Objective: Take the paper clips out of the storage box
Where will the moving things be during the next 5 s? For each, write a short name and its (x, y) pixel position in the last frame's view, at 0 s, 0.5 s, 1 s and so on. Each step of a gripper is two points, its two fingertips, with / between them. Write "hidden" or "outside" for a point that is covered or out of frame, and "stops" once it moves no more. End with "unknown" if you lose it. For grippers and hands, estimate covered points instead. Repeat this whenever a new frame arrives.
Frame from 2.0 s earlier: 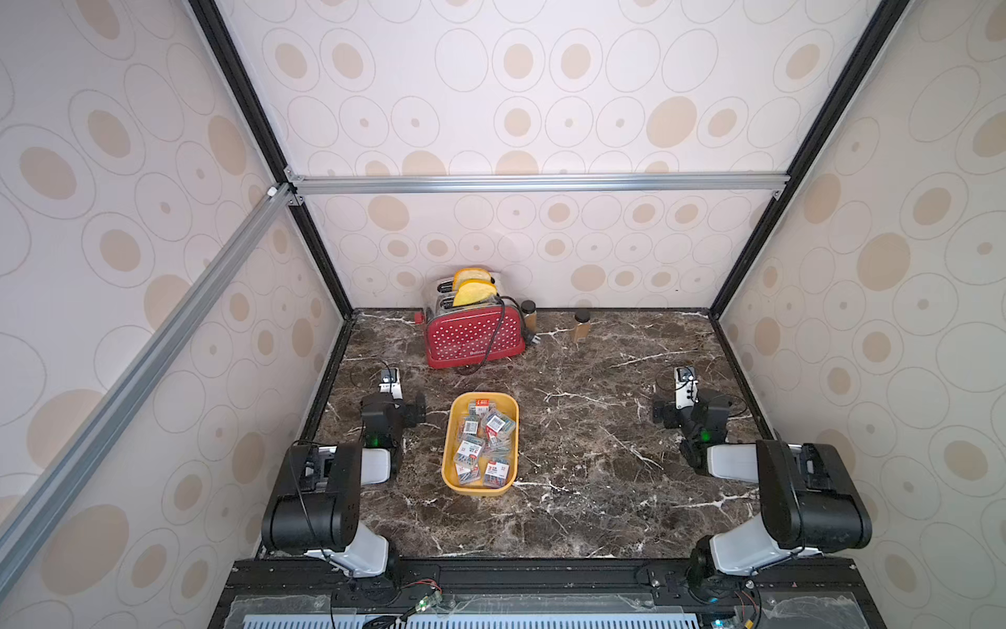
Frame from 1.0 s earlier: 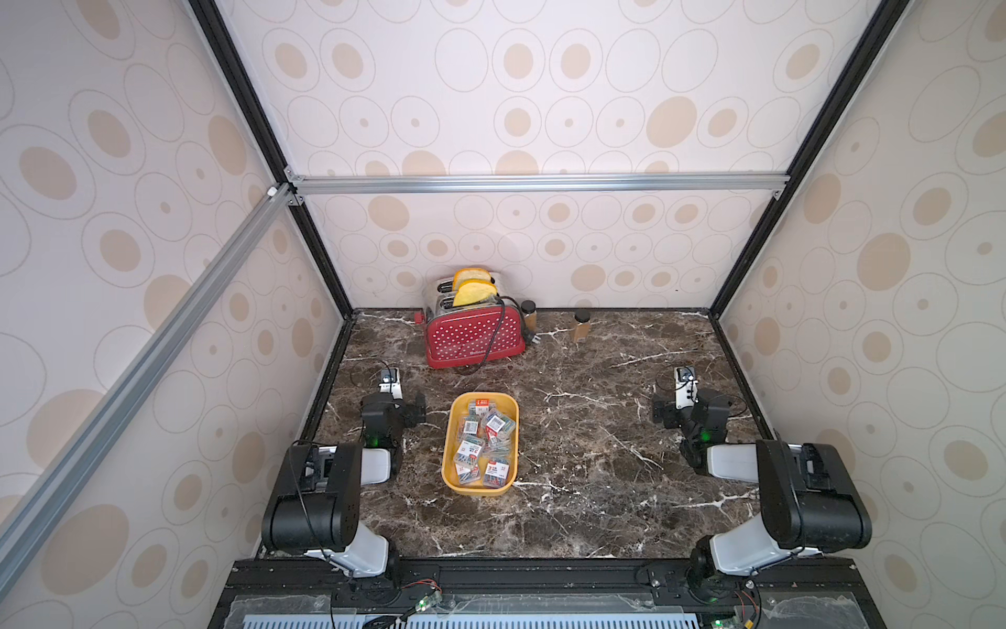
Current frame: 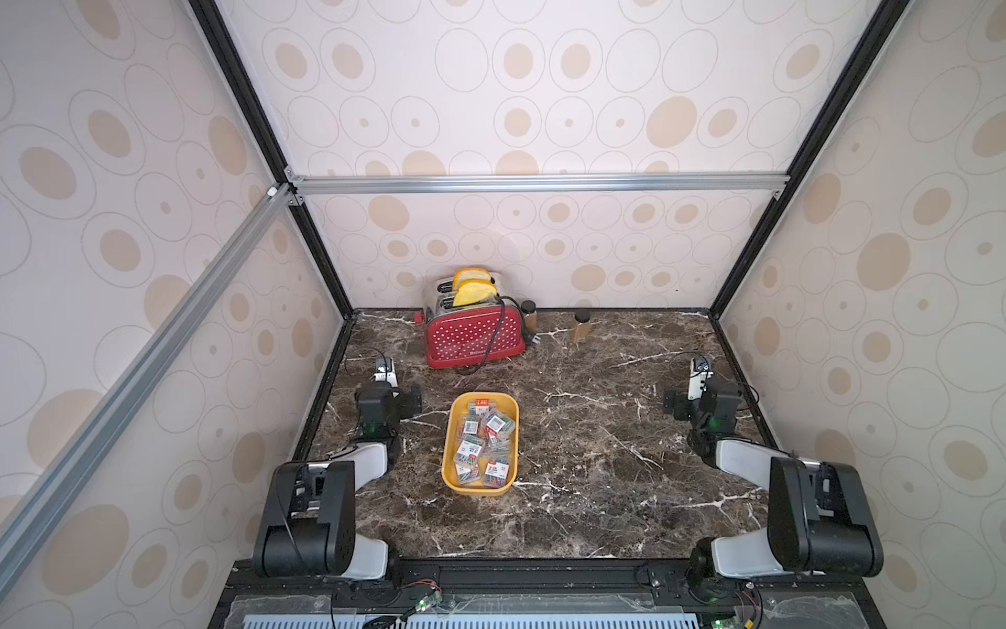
left gripper: (421, 392)/(421, 412) (420, 376)/(421, 398) (421, 386)/(424, 407) (424, 392)/(428, 412) (436, 377)/(439, 398) (448, 361)/(450, 383) (452, 361)/(453, 383) (450, 369)/(452, 391) (450, 375)/(451, 397) stops
right gripper: (665, 393)/(665, 414) (663, 381)/(662, 401) (596, 395)/(602, 415) (540, 409)/(552, 427) (531, 415)/(543, 433) (521, 422)/(535, 438) (510, 425)/(525, 440) (499, 426)/(514, 439) (492, 427)/(507, 439) stops

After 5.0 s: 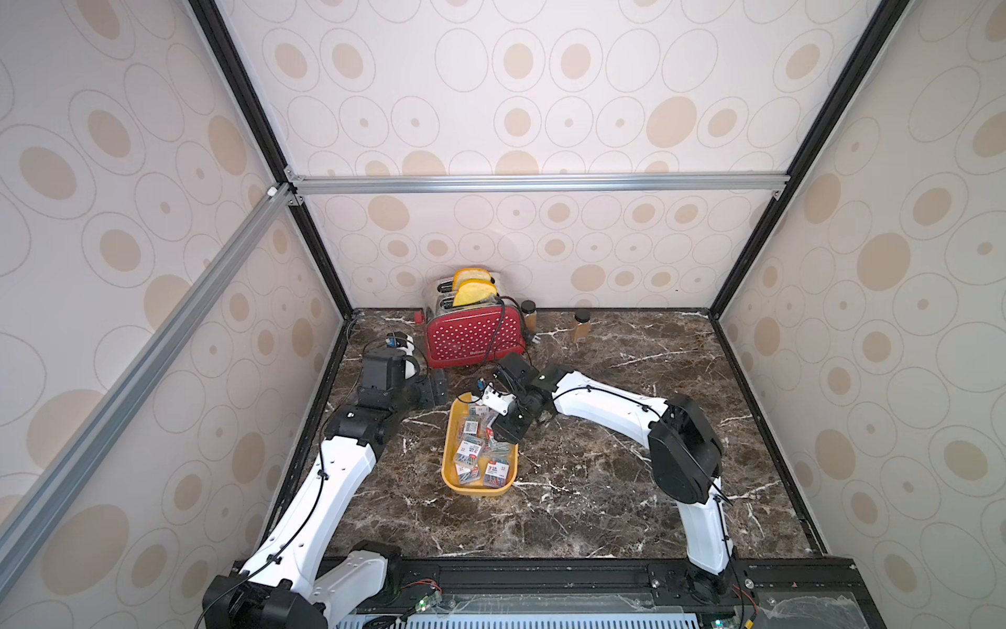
clear paper clip box: (495, 426) (523, 384) (518, 369) (515, 361) (512, 355) (509, 354) (508, 352) (507, 360) (504, 372) (513, 376) (530, 373)
left gripper: (446, 377)/(450, 399) (461, 382)/(461, 403) (485, 360)/(485, 381) (500, 341)/(503, 365) (508, 338)/(512, 360) (512, 337)/(516, 352) (511, 337)/(514, 346) (509, 346)/(511, 355) (504, 359)/(505, 369) (505, 363)/(505, 376) (511, 361)/(511, 376)
right gripper: (492, 426)/(503, 436) (527, 385)/(530, 395) (521, 372)/(524, 381) (517, 364)/(521, 373) (514, 357)/(517, 366) (511, 354)/(514, 363) (509, 349)/(512, 360) (507, 350)/(511, 365) (511, 368)/(517, 384) (522, 378)/(528, 393) (537, 376)/(541, 389)

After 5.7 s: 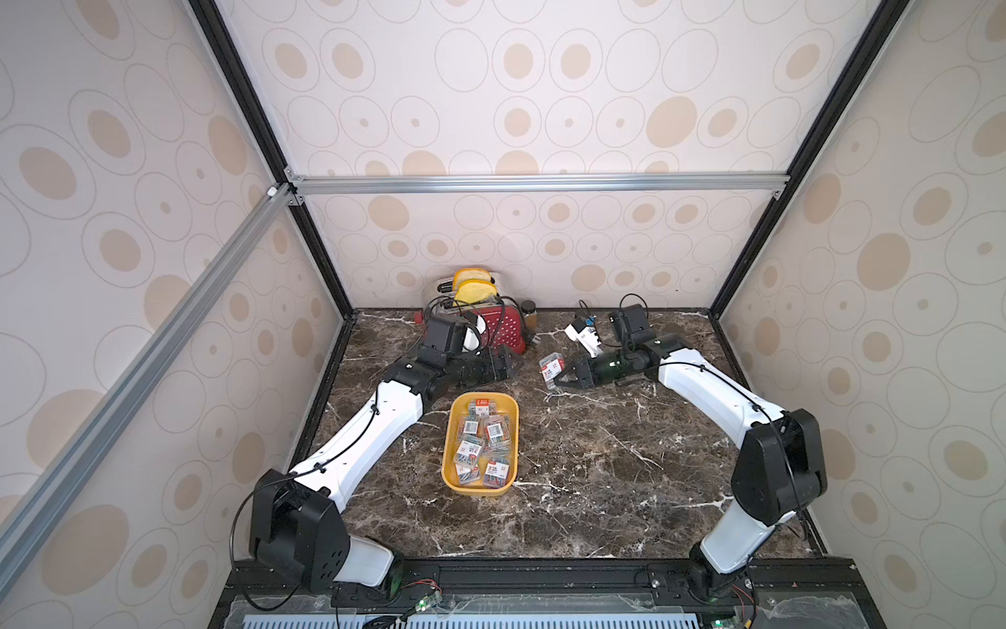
clear paper clip box: (553, 370) (578, 379) (592, 389) (595, 395) stops
clear paper clip box: (470, 451) (470, 451) (470, 451) (470, 451) (470, 451) (470, 451) (470, 451) (470, 451) (470, 451) (472, 443) (476, 429)
left gripper: (520, 357)/(519, 376) (520, 361)/(517, 380) (519, 366)/(515, 385) (517, 372)/(513, 390) (511, 382)/(507, 400) (498, 404)/(494, 422) (492, 426)/(484, 443) (486, 440)/(474, 454) (480, 445)/(468, 459) (483, 437)/(472, 450) (495, 423)/(482, 436)
right gripper: (556, 373)/(560, 382) (580, 381)/(584, 390) (593, 389)/(598, 398) (595, 391)/(603, 404) (597, 386)/(608, 403) (587, 386)/(598, 401) (580, 390)/(591, 405) (577, 393)/(589, 408) (576, 396)/(587, 410) (565, 394)/(575, 407) (547, 389)/(554, 400)

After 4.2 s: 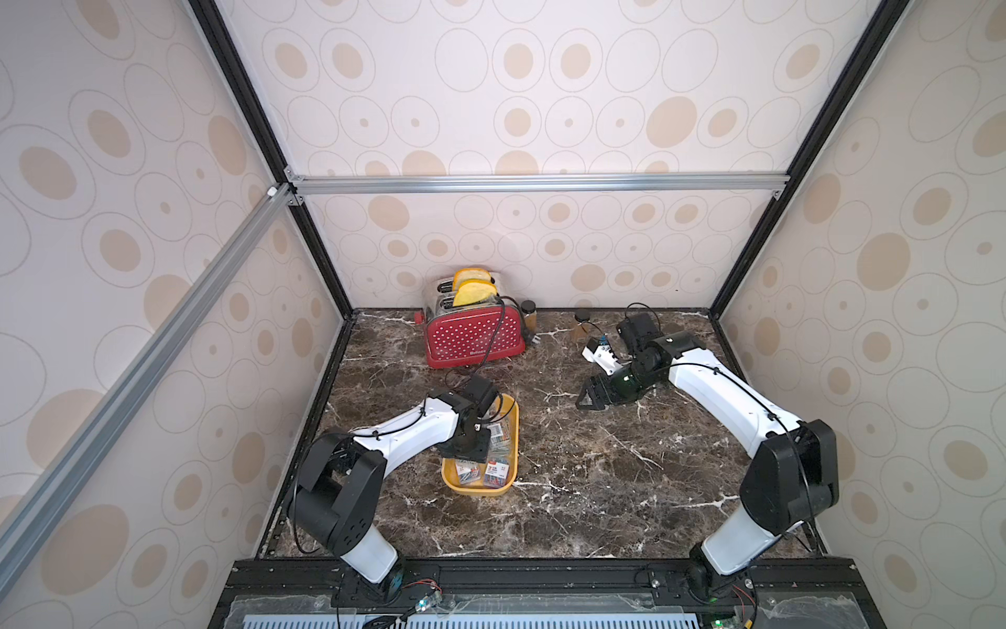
clear paper clip box: (470, 451) (474, 437) hidden (523, 409) (527, 408) (531, 405) (546, 385) (555, 365) (558, 344) stops
left gripper: (478, 447)/(467, 459) (487, 431)/(475, 444) (511, 421)/(498, 437) (524, 412)/(511, 428) (533, 410)/(518, 426) (538, 409)/(520, 429) (539, 399)/(525, 422) (538, 372)/(532, 395) (541, 348)/(542, 366) (547, 335)/(549, 348) (549, 333)/(550, 343)
right gripper: (575, 396)/(586, 410) (558, 392)/(567, 404) (534, 382)/(541, 395) (524, 388)/(533, 400) (521, 393)/(532, 405) (523, 394)/(532, 404) (545, 373)/(549, 382) (559, 355)/(561, 365) (564, 335)/(563, 344) stops

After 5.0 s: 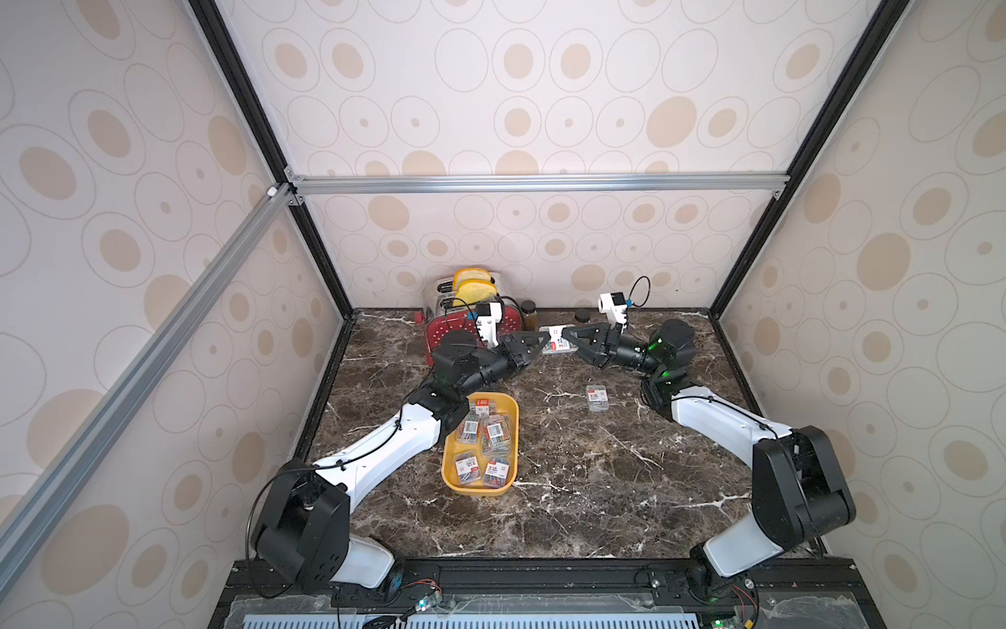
clear paper clip box: (558, 340) (549, 355) (541, 388) (539, 404) (539, 404) (539, 403) (561, 396) (604, 399) (623, 403) stops
left gripper: (549, 333)/(550, 343) (542, 346)/(542, 355) (535, 375)/(533, 385) (536, 390)/(531, 399) (538, 391)/(533, 400) (541, 389)/(534, 403) (540, 376)/(533, 391) (533, 370)/(526, 386) (527, 372)/(521, 389) stops
right gripper: (563, 329)/(561, 341) (571, 339)/(571, 351) (566, 378)/(572, 392) (544, 409)/(555, 426) (540, 409)/(551, 424) (538, 409)/(547, 421) (556, 403)/(564, 413) (595, 398)/(605, 408) (613, 396)/(625, 405) stops

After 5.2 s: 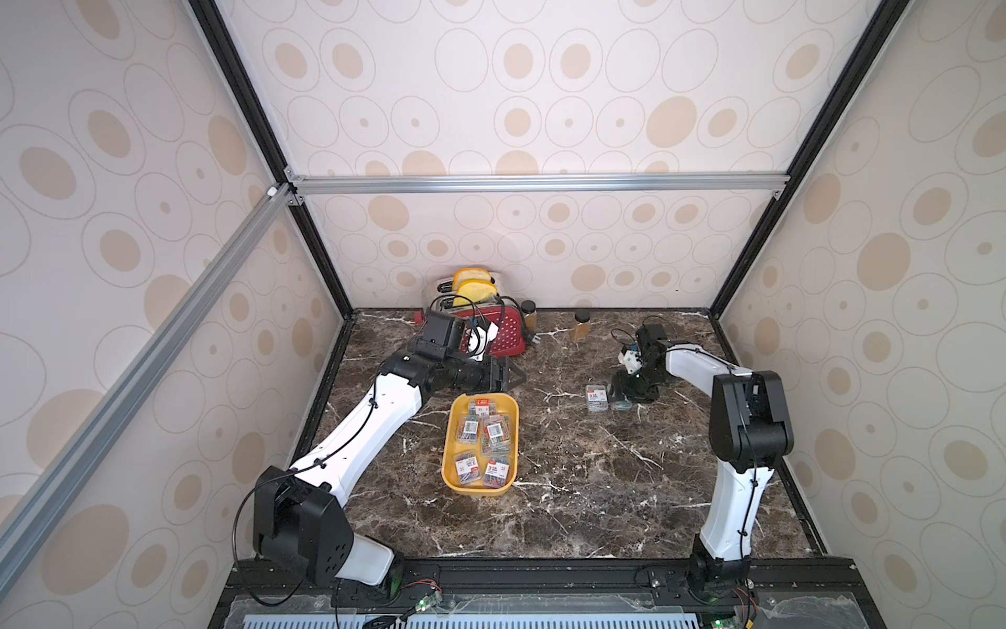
clear paper clip box: (497, 434) (497, 434) (497, 434) (497, 434) (497, 434) (497, 434) (497, 434) (497, 431) (498, 425) (505, 406) (526, 367)
left gripper: (527, 373)/(520, 390) (530, 370)/(523, 387) (530, 370)/(523, 387) (521, 382)/(515, 398) (511, 403)/(502, 418) (508, 416)/(495, 428) (507, 425)/(490, 432) (506, 424)/(490, 431) (506, 419)/(491, 426) (514, 396)/(503, 406) (529, 354)/(526, 366)
right gripper: (610, 392)/(632, 401) (610, 392)/(632, 401) (608, 387)/(630, 396) (613, 376)/(630, 387) (608, 380)/(621, 391) (607, 383)/(619, 394) (606, 385)/(619, 396) (605, 385)/(617, 397) (600, 384)/(612, 397) (588, 375)/(598, 388) (572, 348)/(577, 364)

